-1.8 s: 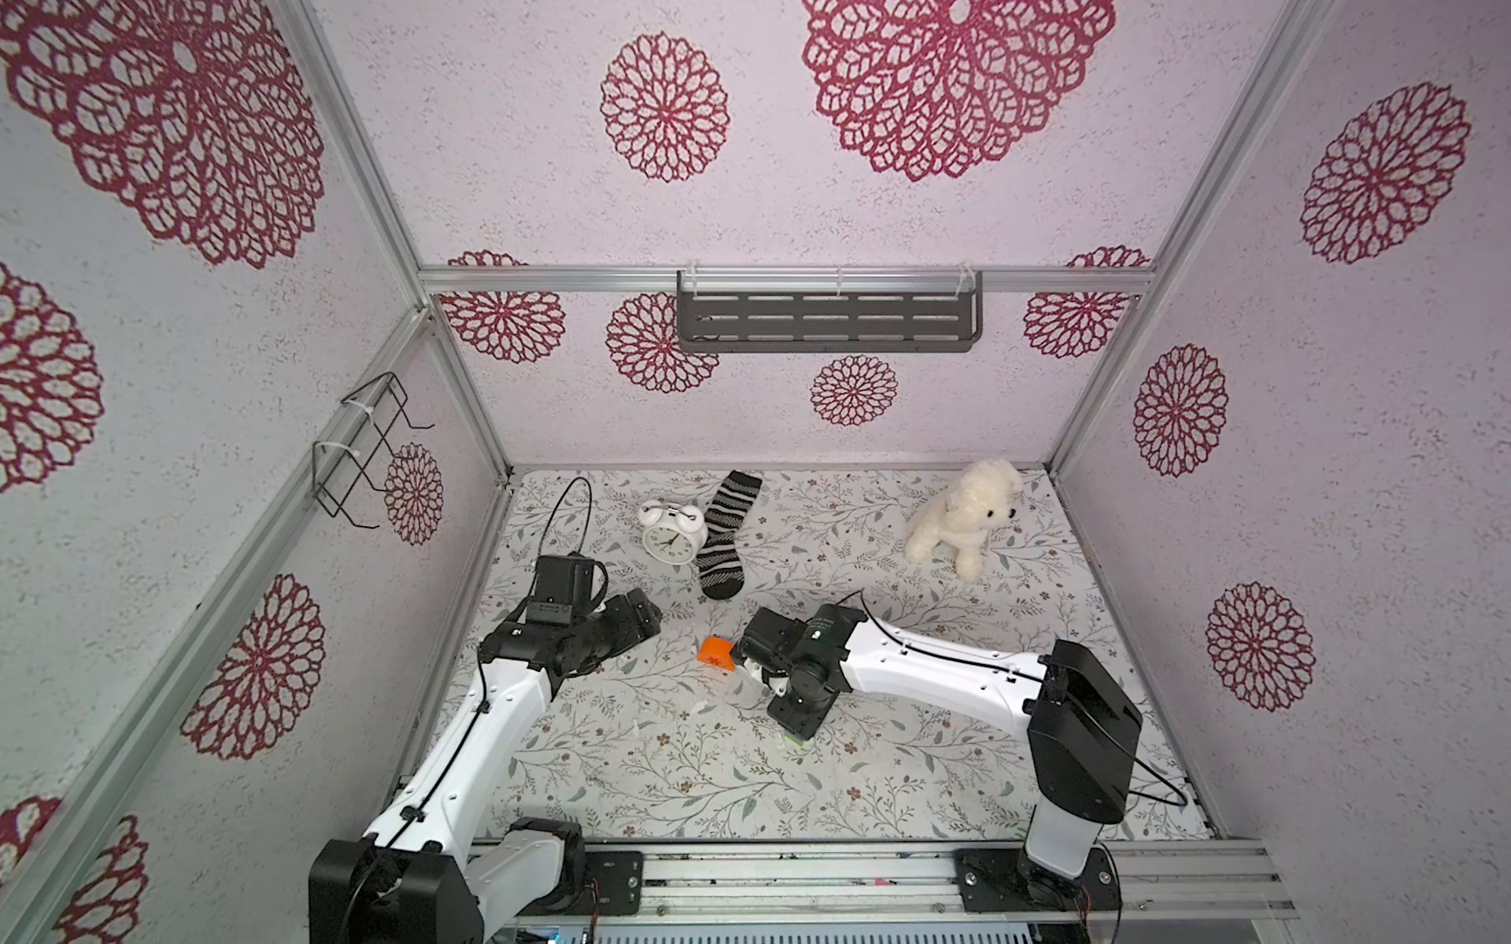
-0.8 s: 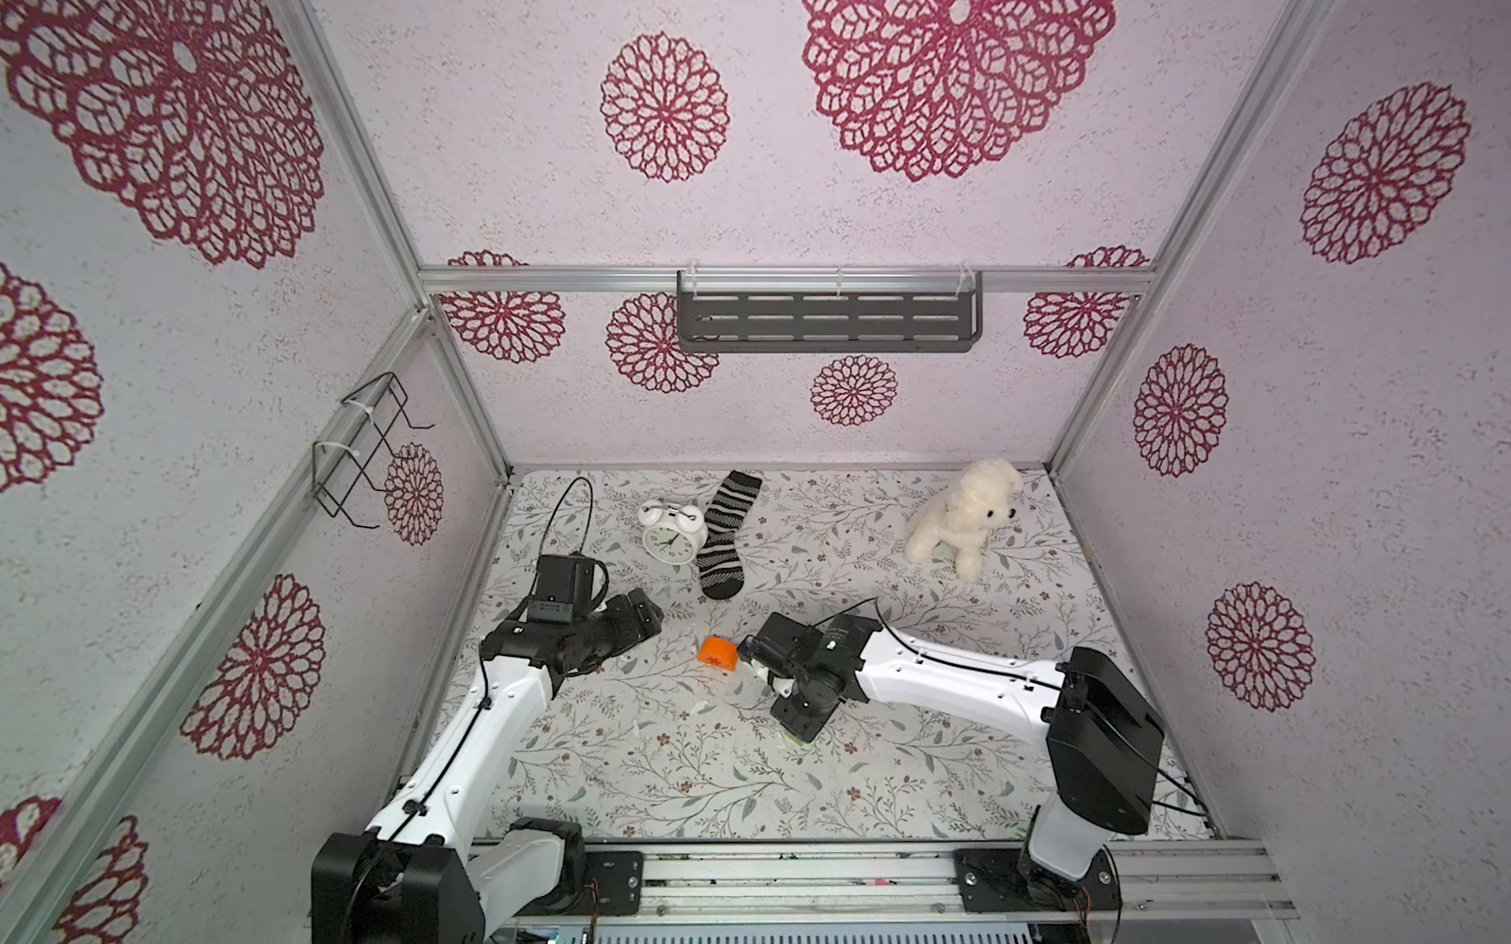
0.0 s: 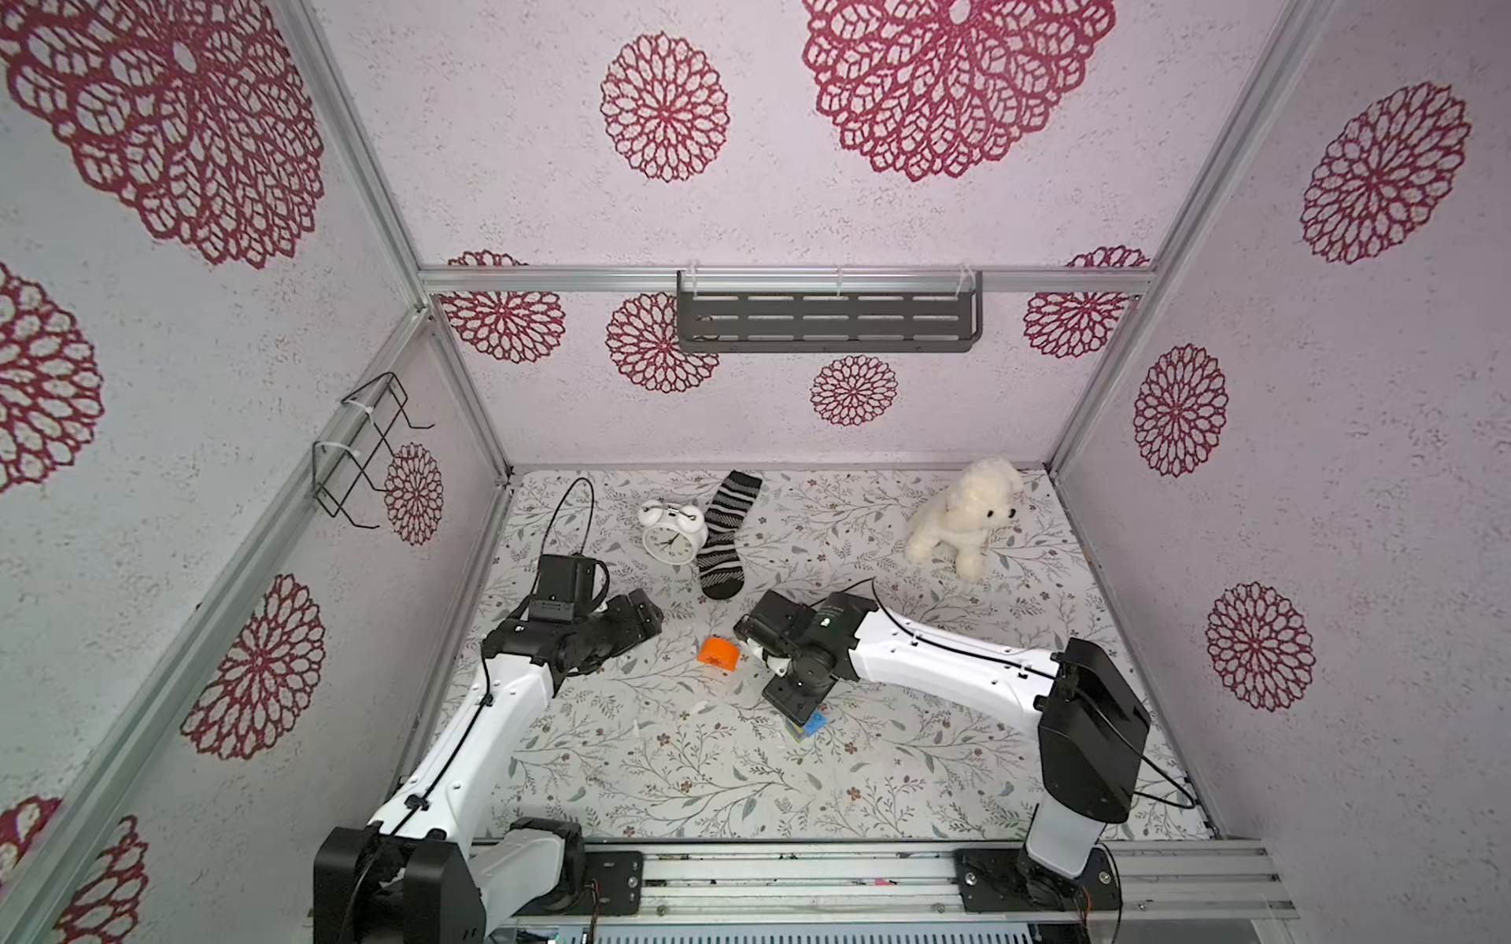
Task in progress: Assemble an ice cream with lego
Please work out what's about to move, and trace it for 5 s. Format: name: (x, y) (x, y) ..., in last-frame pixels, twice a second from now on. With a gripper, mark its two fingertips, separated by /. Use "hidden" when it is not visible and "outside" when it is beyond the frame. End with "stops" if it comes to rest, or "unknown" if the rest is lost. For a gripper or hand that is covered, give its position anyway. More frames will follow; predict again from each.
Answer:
robot's left gripper: (616, 641)/(661, 615) (629, 615)/(678, 596) (667, 582)/(719, 577) (633, 592)/(688, 583) (628, 603)/(682, 592) (628, 603)/(682, 592) (636, 605)/(689, 596) (689, 562)/(739, 574) (744, 571)/(768, 610) (784, 608)/(793, 651) (797, 624)/(803, 666)
robot's right gripper: (785, 707)/(809, 677) (796, 702)/(824, 670) (844, 737)/(857, 729) (795, 762)/(800, 758) (791, 747)/(796, 743) (806, 737)/(812, 733) (826, 729)/(832, 726) (836, 724)/(845, 719) (893, 645)/(905, 640) (919, 621)/(931, 617) (923, 618)/(935, 614)

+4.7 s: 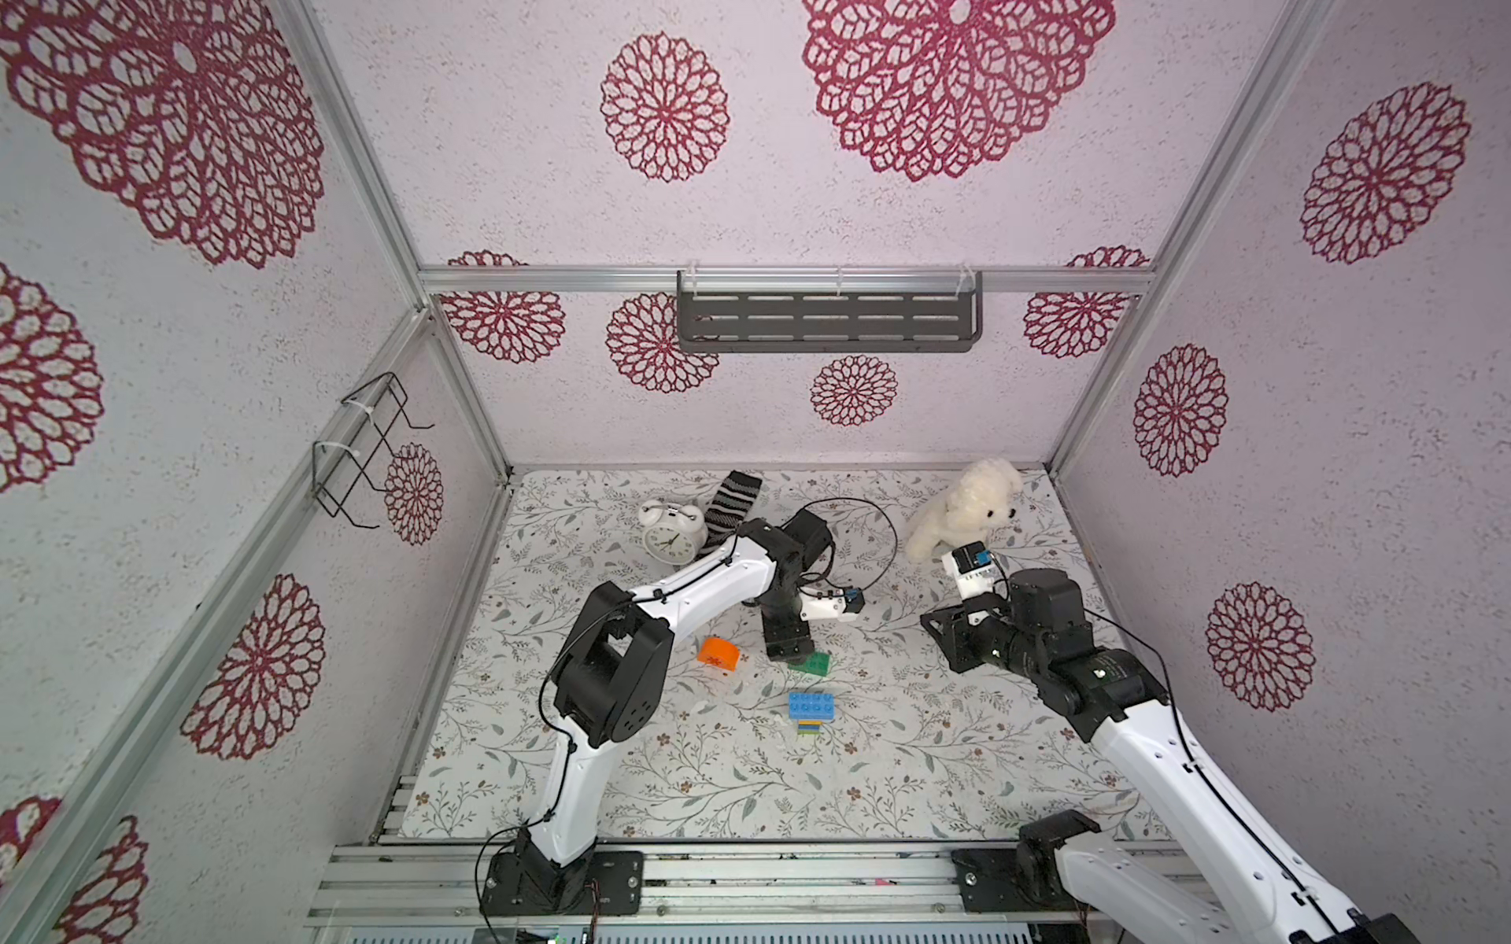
robot's left gripper: (792, 619)/(798, 663) (798, 627)/(803, 669) (799, 638)/(804, 678) (800, 643)/(805, 672) (805, 644)/(809, 674) (803, 646)/(806, 665) (804, 638)/(808, 663) (805, 641)/(808, 659) (806, 629)/(810, 647) (803, 597)/(808, 617) (806, 635)/(810, 657)

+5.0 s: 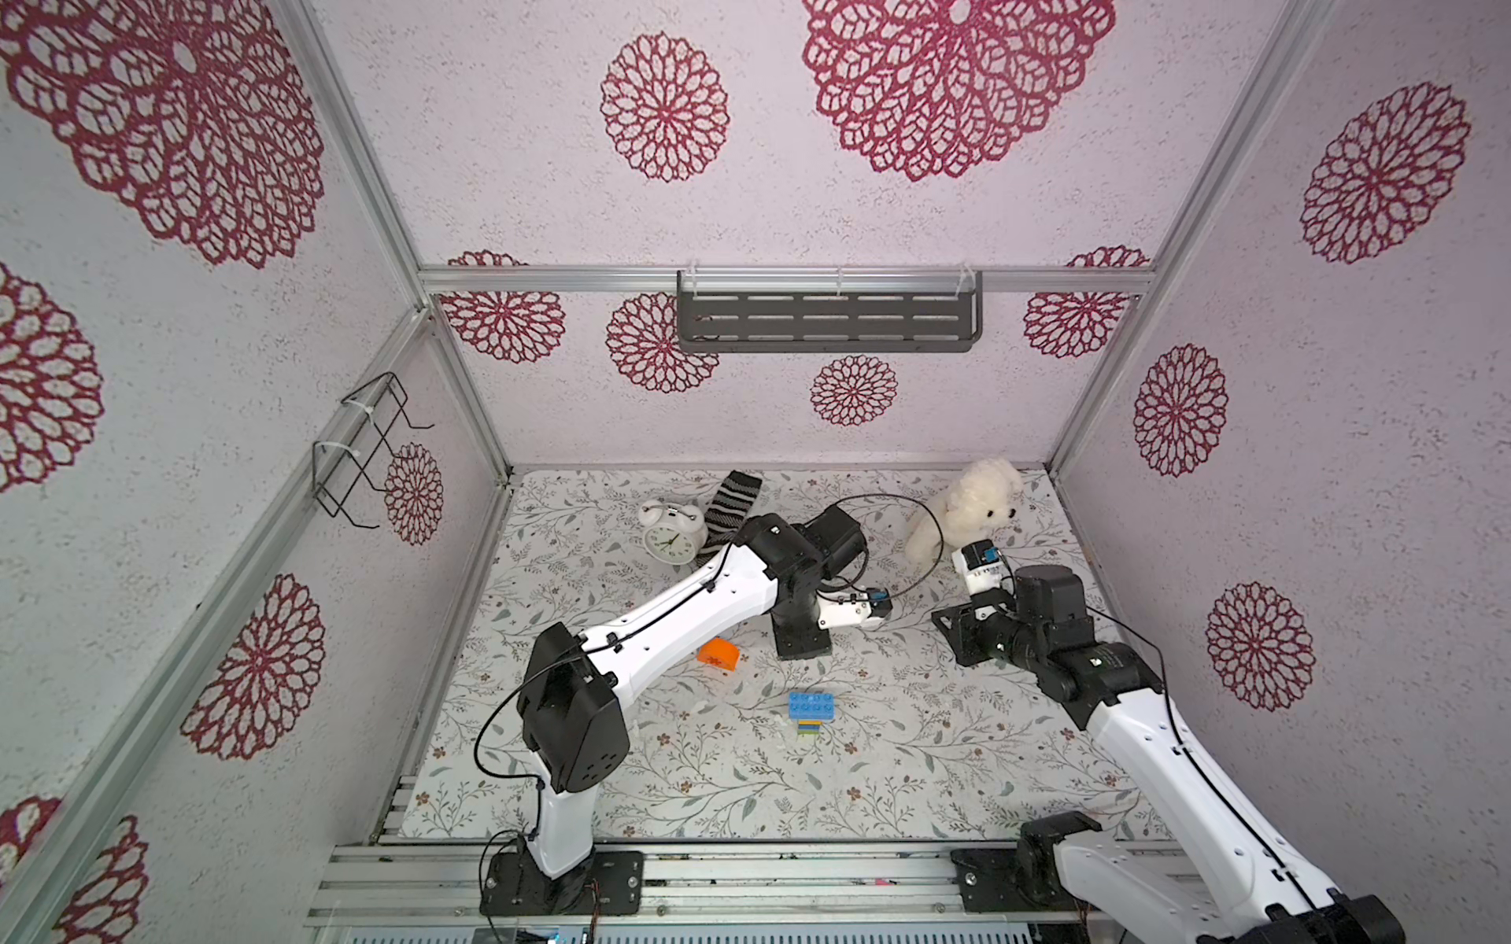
robot's left gripper: (806, 635)/(810, 657) (814, 660)/(818, 682) (814, 684)/(818, 705) stops

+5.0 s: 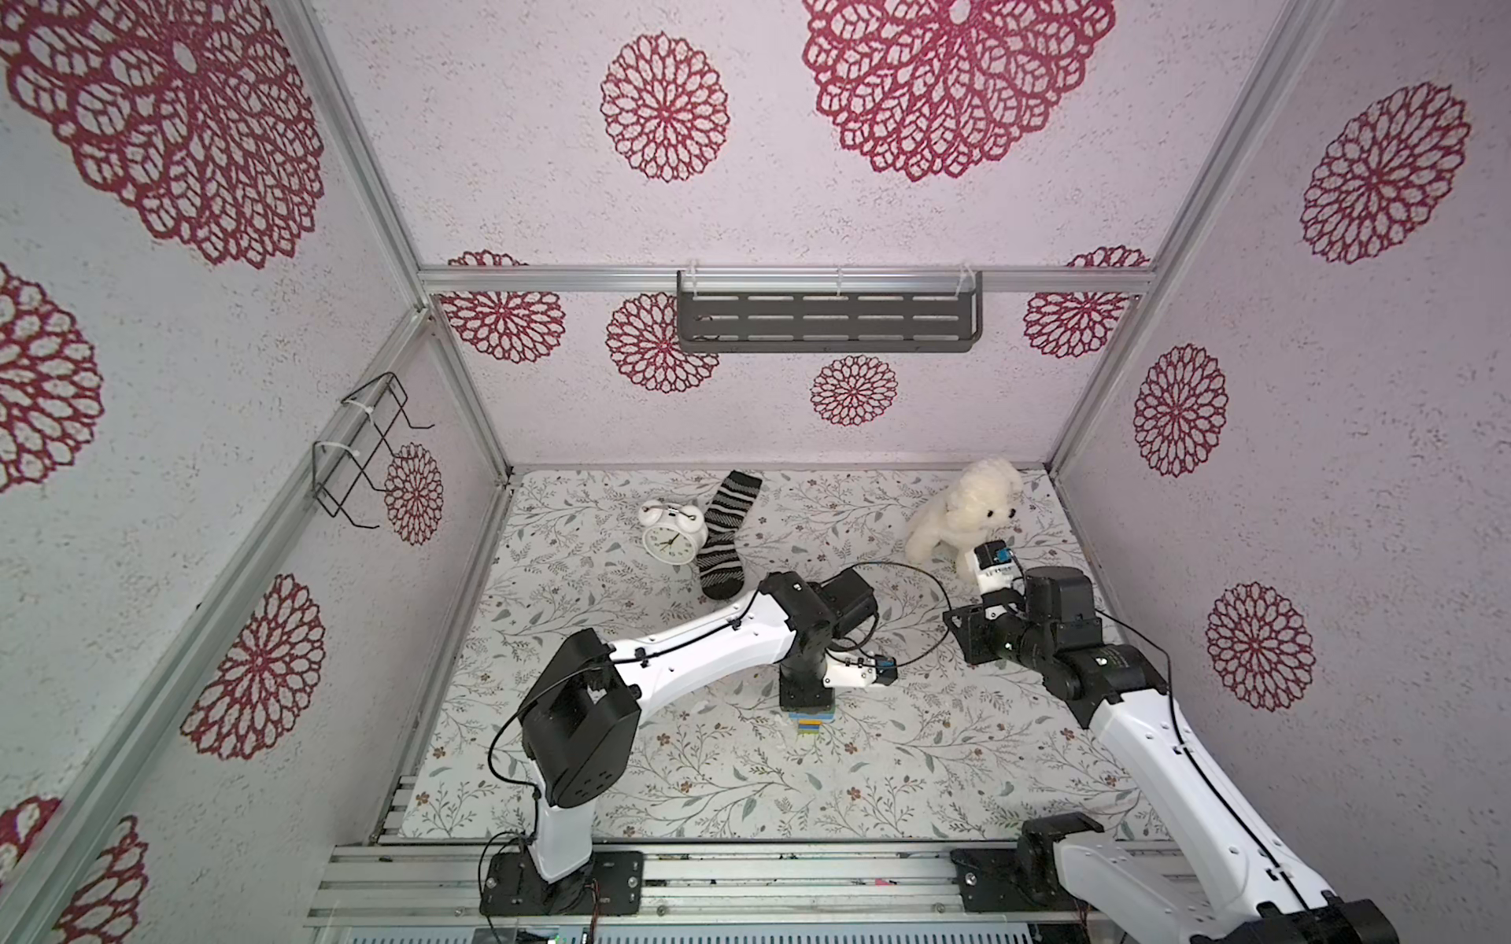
robot's left gripper: (812, 691)/(813, 713) (812, 692)/(813, 714) (812, 693)/(813, 715) (812, 693)/(813, 715) (812, 692)/(813, 714) (809, 700)/(809, 727) (809, 697)/(810, 726) (810, 691)/(811, 722) (809, 668)/(813, 702) (688, 598)/(723, 627) (567, 600)/(620, 594)
robot's right gripper: (945, 616)/(958, 614) (944, 616)/(958, 614) (944, 616)/(958, 614) (944, 616)/(958, 614) (944, 616)/(958, 614) (944, 616)/(958, 614) (944, 616)/(957, 614) (943, 617)/(957, 614) (940, 619)/(955, 616) (836, 589)/(850, 578) (726, 640)/(738, 617)

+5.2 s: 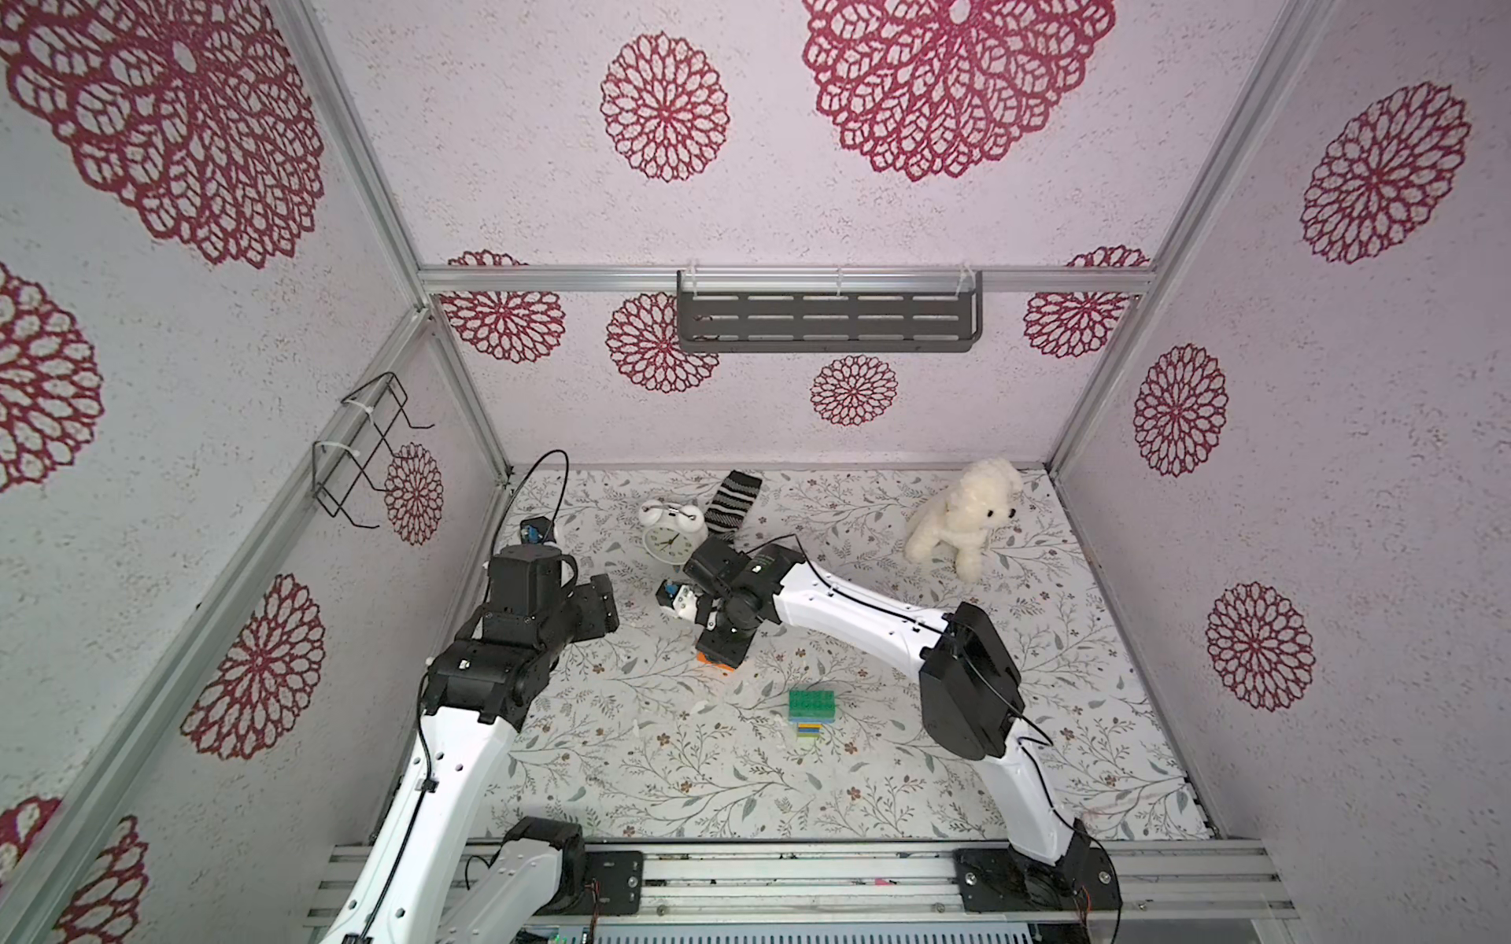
orange rounded lego brick: (718, 651) (718, 651) (718, 651) (718, 651) (716, 651) (715, 651) (717, 648) (735, 621) (779, 635) (815, 666) (816, 687)
robot's right gripper: (711, 657)/(724, 631) (706, 660)/(718, 633) (714, 661)/(727, 634) (717, 664)/(729, 640) (713, 654)/(723, 633) (716, 657)/(725, 638) (715, 655)/(723, 638) (734, 623)/(741, 605) (782, 642)/(785, 621) (823, 678)/(823, 656) (821, 695)/(821, 673)

